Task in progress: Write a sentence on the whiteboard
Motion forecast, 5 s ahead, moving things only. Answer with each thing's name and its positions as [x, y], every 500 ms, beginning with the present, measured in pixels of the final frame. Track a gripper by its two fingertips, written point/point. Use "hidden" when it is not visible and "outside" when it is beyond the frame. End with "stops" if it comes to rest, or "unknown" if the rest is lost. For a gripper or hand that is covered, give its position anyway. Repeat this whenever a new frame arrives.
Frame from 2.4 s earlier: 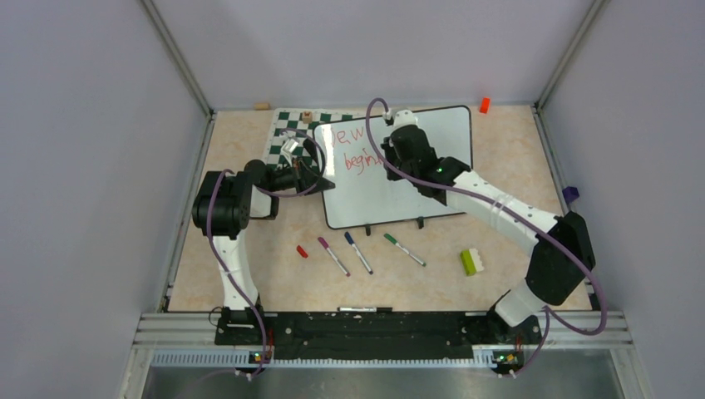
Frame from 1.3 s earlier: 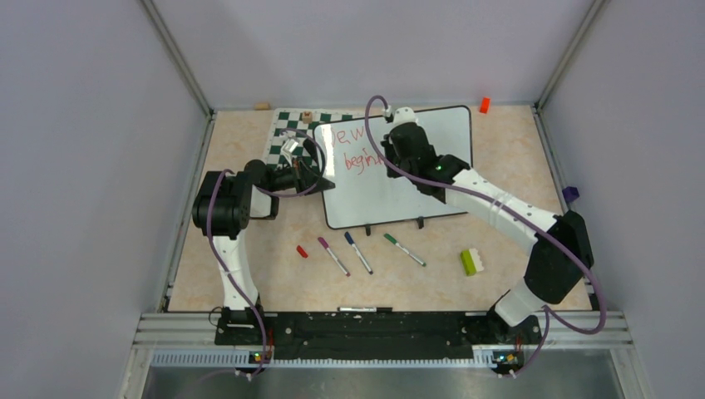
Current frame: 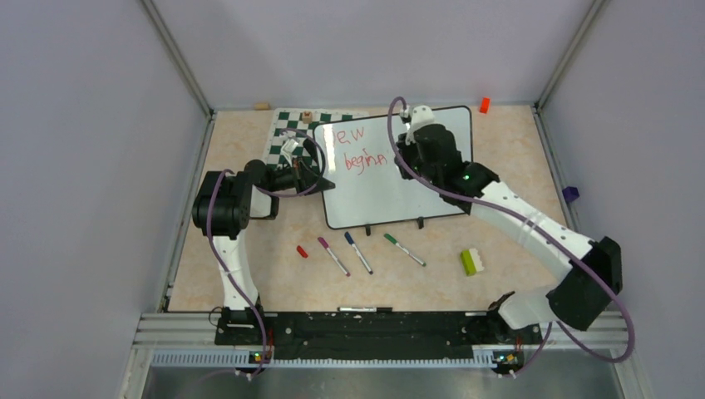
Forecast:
red marker: [400, 160] [410, 154] [417, 151] [413, 151] [405, 156] stops
robot's right gripper: [398, 158]/[401, 157] [412, 156]/[414, 155] [423, 145]/[425, 144] [415, 154]/[417, 153] [398, 154]/[400, 153] stops

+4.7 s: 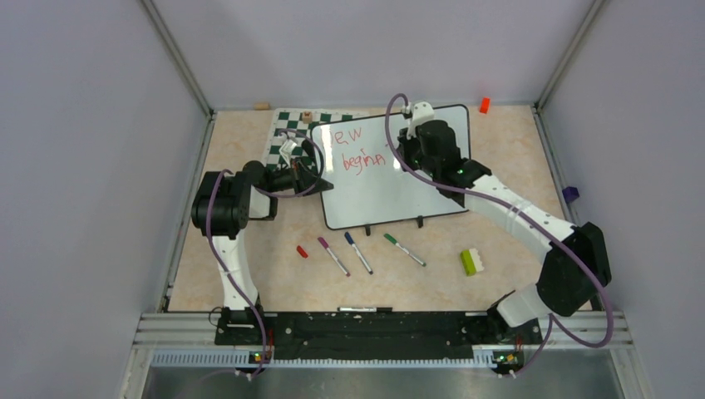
robot's right gripper: [397, 151]/[400, 150] [399, 156]/[401, 155] [398, 159]/[400, 158] [398, 159]/[400, 158] [401, 166]/[403, 166] [402, 162]/[405, 162] [403, 155]/[406, 154] [402, 158]/[405, 157] [405, 169]/[407, 169] [403, 162]/[405, 162] [404, 156]/[407, 155]

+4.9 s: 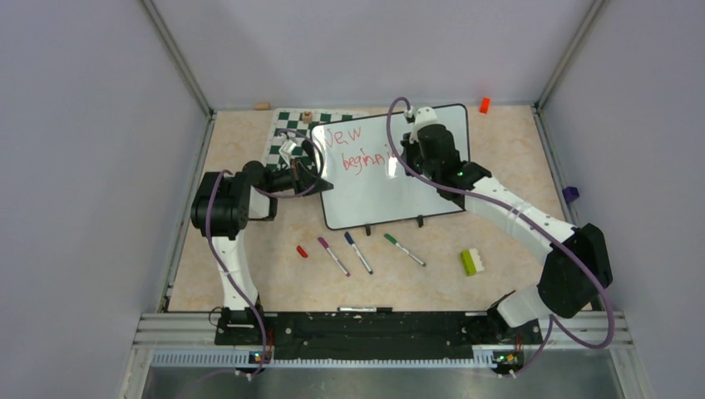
red marker: [403, 158] [405, 158] [408, 161] [421, 158] [417, 158] [414, 157] [411, 157] [411, 159] [412, 156] [414, 156] [415, 163]
robot's right gripper: [404, 156]/[406, 156] [405, 157]/[408, 156] [408, 163]/[410, 163] [420, 155]/[422, 155] [416, 157]/[419, 156] [413, 155]/[415, 155] [409, 157]/[412, 156] [412, 161]/[414, 160] [415, 153]/[417, 153] [415, 154]/[417, 154] [415, 167]/[418, 166]

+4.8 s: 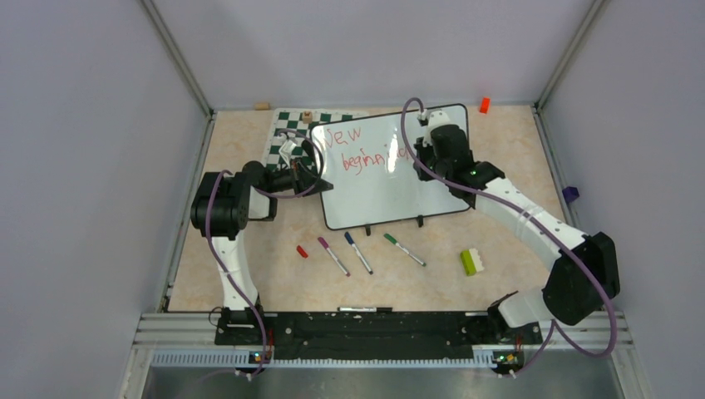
red marker: [415, 162] [413, 166] [416, 162] [419, 158] [422, 154] [420, 155] [419, 156] [420, 160] [417, 165] [401, 173] [385, 180]
robot's right gripper: [417, 164]/[419, 163] [413, 168]/[415, 167] [414, 162]/[416, 162] [420, 157]/[423, 156] [422, 151]/[424, 151] [418, 153]/[421, 152] [418, 157]/[421, 157] [424, 161]/[427, 161] [414, 164]/[416, 163] [378, 191]/[380, 190] [376, 196]/[378, 195]

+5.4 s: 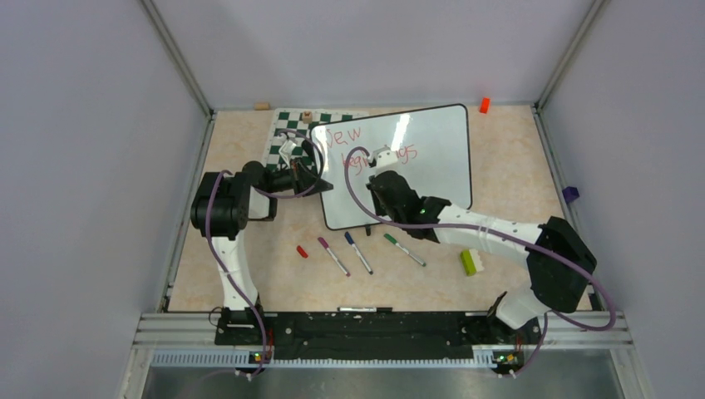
robot's right gripper: [376, 195]/[378, 194] [379, 193]/[382, 192] [377, 189]/[379, 188] [373, 187]/[376, 186] [375, 191]/[378, 190] [380, 200]/[382, 198] [385, 195]/[387, 194] [389, 189]/[392, 188] [386, 191]/[388, 190] [385, 194]/[387, 193] [389, 189]/[392, 188]

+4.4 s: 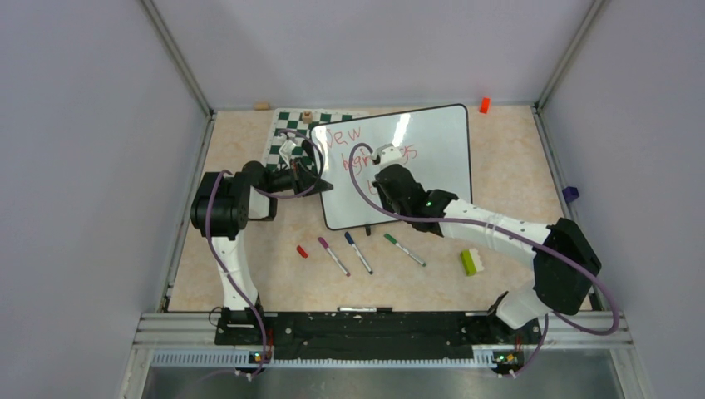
red marker: [377, 185] [377, 181] [377, 180] [375, 181] [373, 183] [373, 181] [373, 179] [378, 175] [380, 177] [382, 180] [394, 176]
robot's right gripper: [385, 194]/[387, 193] [389, 191]/[392, 190] [385, 187]/[388, 186] [384, 192]/[387, 191] [384, 193]/[387, 192] [383, 191]/[386, 190] [384, 188]/[386, 187] [387, 184]/[390, 183] [390, 186]/[393, 185] [389, 191]/[392, 190] [396, 181]/[399, 180]

